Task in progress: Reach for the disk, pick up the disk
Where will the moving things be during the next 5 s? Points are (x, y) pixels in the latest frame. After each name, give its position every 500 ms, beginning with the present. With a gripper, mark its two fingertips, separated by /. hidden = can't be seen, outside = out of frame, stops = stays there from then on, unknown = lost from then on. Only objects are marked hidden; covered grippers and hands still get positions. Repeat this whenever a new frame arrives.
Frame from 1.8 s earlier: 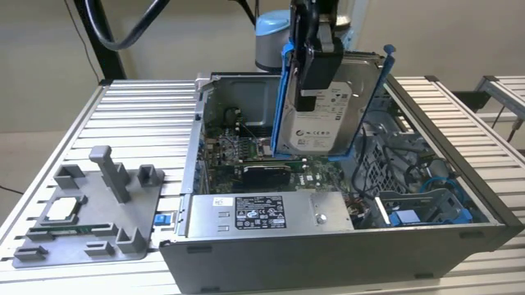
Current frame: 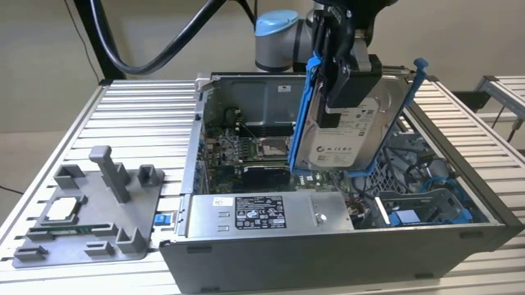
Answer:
hard disk in blue caddy: (351, 122) (352, 123) (354, 124) (355, 125) (367, 130) (385, 134) (406, 137) (426, 141) (445, 144) (461, 146) (475, 149)
gripper: (324, 120)/(324, 120) (324, 120)/(324, 120) (324, 120)/(324, 120) (327, 123)/(327, 123) (335, 129)/(335, 129) (357, 132)/(357, 132) (377, 135)/(377, 135) (397, 137)/(397, 137) (418, 141)/(418, 141) (434, 143)/(434, 143) (450, 146)/(450, 146)

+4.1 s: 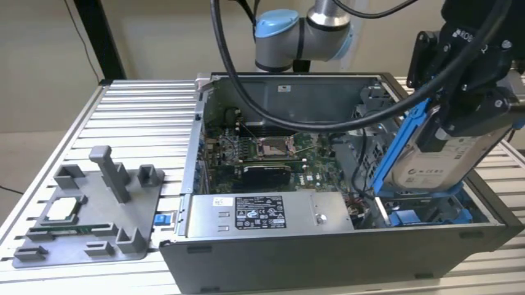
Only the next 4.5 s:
hard disk in blue caddy: (449, 145) (464, 147) (477, 149) (489, 152) (491, 153) (492, 154) (495, 156) (495, 159) (492, 161) (486, 162)
gripper: (422, 141)/(422, 141) (438, 144)/(438, 144) (453, 146)/(453, 146) (463, 148)/(463, 148) (463, 148)/(463, 148) (464, 149)/(464, 149) (467, 152)/(467, 152) (469, 156)/(469, 156) (461, 157)/(461, 157) (459, 158)/(459, 158)

